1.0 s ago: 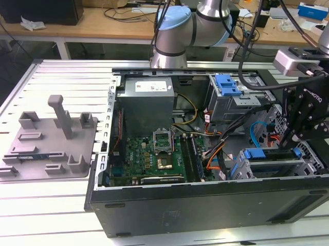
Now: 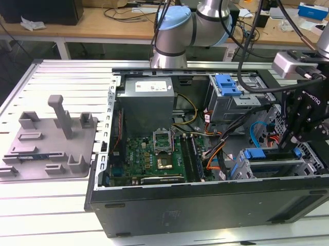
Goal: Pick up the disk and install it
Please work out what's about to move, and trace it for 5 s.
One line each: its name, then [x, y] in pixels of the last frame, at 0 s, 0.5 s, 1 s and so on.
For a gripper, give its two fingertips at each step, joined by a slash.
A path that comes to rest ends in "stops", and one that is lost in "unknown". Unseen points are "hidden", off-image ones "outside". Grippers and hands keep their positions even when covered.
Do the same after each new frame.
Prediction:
gripper: [286, 145]/[287, 148] [285, 146]/[287, 148] [285, 147]/[287, 149] [284, 148]/[286, 150] [284, 146]/[288, 151] [286, 138]/[293, 149] [287, 136]/[295, 146] [287, 136]/[295, 146] [287, 136]/[295, 146] [286, 133]/[293, 143] [284, 129]/[292, 137]

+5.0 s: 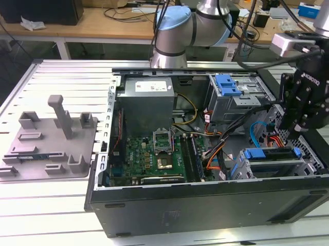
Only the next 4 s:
gripper: [284, 129]/[292, 137] [281, 122]/[289, 129] [279, 119]/[287, 125] [273, 119]/[281, 126] [271, 120]/[280, 127] [267, 121]/[275, 128] [266, 121]/[274, 128] [267, 121]/[274, 128] [270, 123]/[277, 129]

